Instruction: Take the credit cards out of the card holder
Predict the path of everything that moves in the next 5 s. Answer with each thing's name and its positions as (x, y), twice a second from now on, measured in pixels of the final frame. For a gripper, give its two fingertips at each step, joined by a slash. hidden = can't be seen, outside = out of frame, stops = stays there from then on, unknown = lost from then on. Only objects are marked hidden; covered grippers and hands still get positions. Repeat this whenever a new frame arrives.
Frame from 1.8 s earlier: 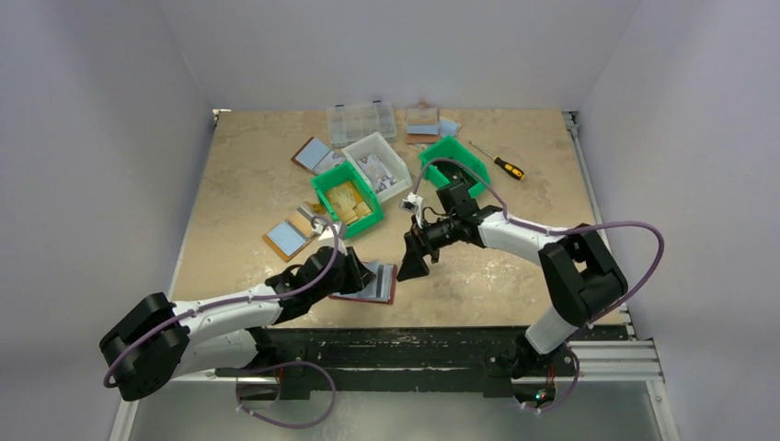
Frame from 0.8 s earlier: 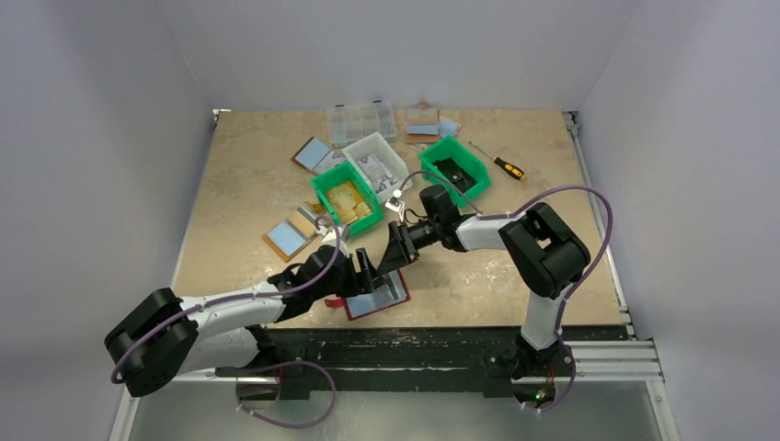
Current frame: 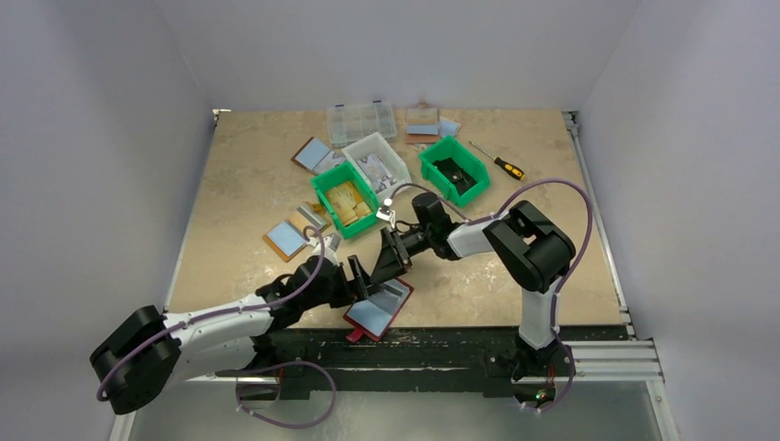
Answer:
red card holder: (379, 307) (379, 307) (379, 307) (387, 269) (401, 259) (400, 265) (399, 269) (399, 269) (400, 269) (409, 269) (417, 275)
grey card with black stripe: (389, 295) (389, 295) (389, 295) (394, 257) (410, 249) (409, 253) (408, 257) (408, 257) (410, 257) (419, 258) (429, 267)
left gripper: (369, 292)/(355, 257) (366, 290)/(341, 257) (363, 279)/(335, 249) (374, 272)/(343, 243) (381, 260)/(351, 235) (385, 258)/(355, 236) (387, 257)/(359, 238) (387, 260)/(366, 246) (387, 266)/(382, 260) (394, 268)/(392, 262) (401, 271)/(399, 263)
right gripper: (372, 281)/(386, 277) (372, 283)/(382, 279) (380, 284)/(385, 281) (391, 252)/(397, 250) (402, 243)/(408, 243) (398, 251)/(407, 249) (395, 258)/(406, 255) (393, 266)/(410, 260) (397, 266)/(418, 258) (413, 253)/(433, 246) (418, 260)/(418, 229)

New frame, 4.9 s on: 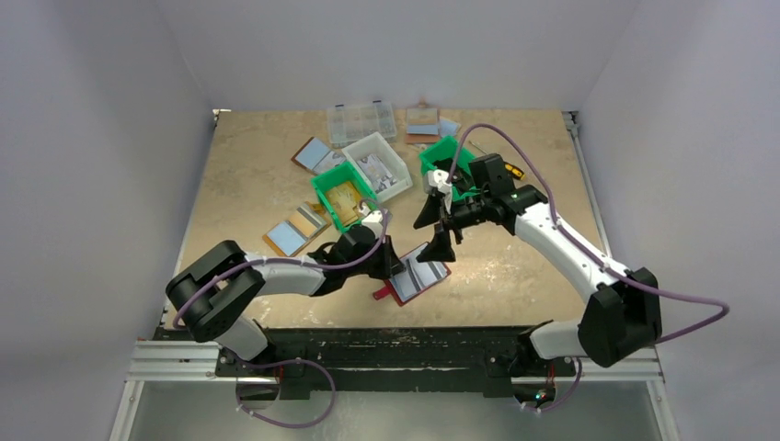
left gripper: (401, 270)/(399, 263) (403, 272)/(401, 266) (405, 278)/(403, 273) (407, 285)/(404, 280) (402, 283)/(402, 278) (403, 281)/(403, 277) (405, 280)/(405, 276) (406, 277)/(406, 274) (404, 277)/(403, 273) (397, 277)/(396, 273) (392, 275)/(390, 272)
right gripper: (418, 259)/(416, 225) (414, 263)/(436, 258) (414, 265)/(435, 259) (414, 266)/(433, 260) (419, 260)/(439, 254) (420, 262)/(442, 255) (418, 263)/(441, 257) (418, 262)/(432, 258) (417, 263)/(425, 261) stops

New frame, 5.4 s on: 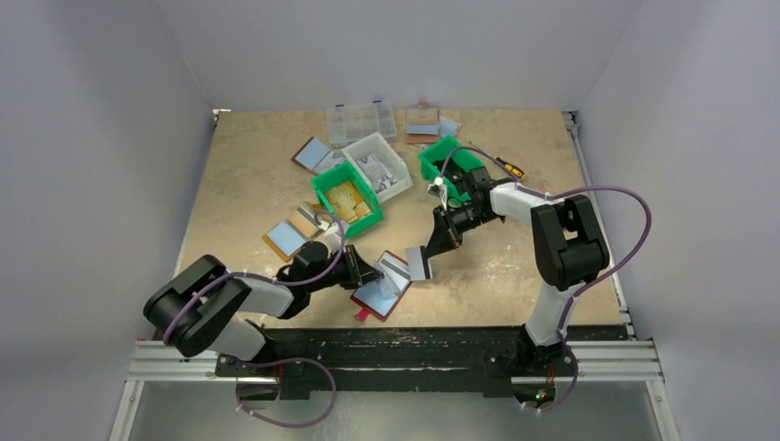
grey card with black stripe: (419, 263) (419, 262) (422, 252) (426, 220) (420, 174) hidden hidden hidden hidden hidden hidden
left gripper: (383, 277)/(380, 272) (366, 275)/(361, 268) (358, 264)/(330, 249) (358, 253)/(322, 233) (361, 249)/(325, 227) (358, 244)/(322, 225) (354, 241)/(319, 223) (349, 241)/(316, 223) (344, 241)/(312, 225) stops
right gripper: (425, 256)/(429, 255) (425, 256)/(429, 253) (429, 247)/(432, 245) (434, 216)/(437, 214) (428, 172)/(431, 170) (411, 151)/(414, 148) (396, 149)/(398, 145) (386, 156)/(389, 152) (381, 164)/(384, 159) (379, 167)/(382, 162) (379, 177)/(381, 159)

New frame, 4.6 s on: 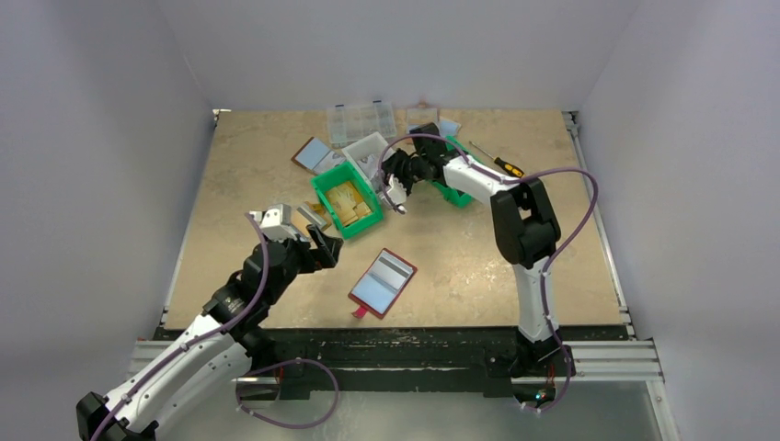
left gripper: (342, 241)/(311, 225) (341, 241)/(307, 227) (358, 254)/(319, 233) (377, 261)/(339, 234) (393, 236)/(355, 206) (405, 165)/(346, 133) (410, 149)/(347, 117) (418, 197)/(372, 165) (391, 258)/(353, 232) (381, 278)/(342, 254) (382, 277)/(345, 252)
right gripper: (379, 168)/(381, 162) (379, 180)/(381, 158) (395, 206)/(416, 196) (410, 239)/(441, 236) (424, 255)/(455, 252) (437, 247)/(468, 246) (440, 246)/(471, 246) (427, 249)/(459, 249) (408, 250)/(437, 247) (403, 258)/(423, 253) (400, 265)/(417, 259)

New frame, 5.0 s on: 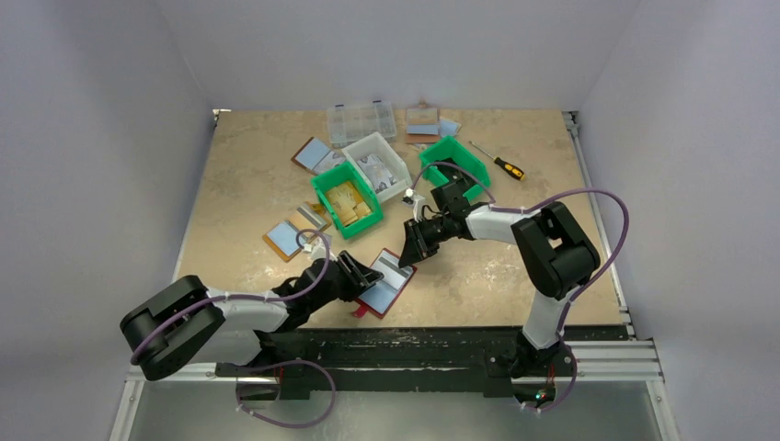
left gripper: (383, 277)/(345, 252) (384, 276)/(347, 251) (382, 267)/(351, 244) (381, 261)/(353, 239) (379, 266)/(349, 241) (377, 271)/(345, 245) (379, 271)/(347, 246) (381, 272)/(348, 247) (377, 275)/(354, 257) (373, 279)/(360, 268) (370, 281)/(365, 275)
right gripper: (400, 266)/(417, 259) (398, 266)/(410, 260) (396, 270)/(404, 265) (396, 269)/(403, 265) (398, 263)/(404, 261) (397, 263)/(403, 261) (397, 264)/(403, 261) (396, 264)/(402, 262) (394, 265)/(400, 263) stops

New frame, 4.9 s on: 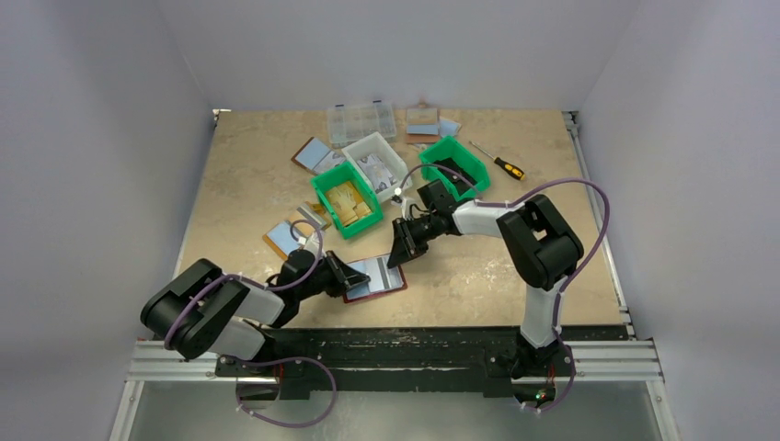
red card holder: (373, 278) (373, 273) (374, 267) (376, 266) (378, 268) (380, 269) (382, 271) (384, 272) (387, 274) stops
silver card with black stripe: (388, 274) (388, 270) (389, 266) (389, 268) (390, 272) (390, 277) (391, 282) (392, 287) (392, 292) (393, 297) (394, 302)
left gripper: (369, 281)/(364, 275) (373, 277)/(369, 271) (377, 272)/(374, 267) (378, 271)/(373, 264) (377, 272)/(369, 261) (377, 273)/(365, 259) (376, 274)/(361, 256) (376, 275)/(357, 254) (375, 276)/(353, 251) (375, 277)/(349, 249) (374, 278)/(345, 246)
right gripper: (388, 267)/(394, 264) (392, 266)/(397, 263) (396, 265)/(401, 262) (398, 265)/(405, 262) (399, 266)/(408, 262) (400, 267)/(412, 262) (401, 268)/(415, 262) (402, 269)/(419, 262) (404, 270)/(423, 262) (405, 271)/(426, 262) (406, 272)/(430, 262)

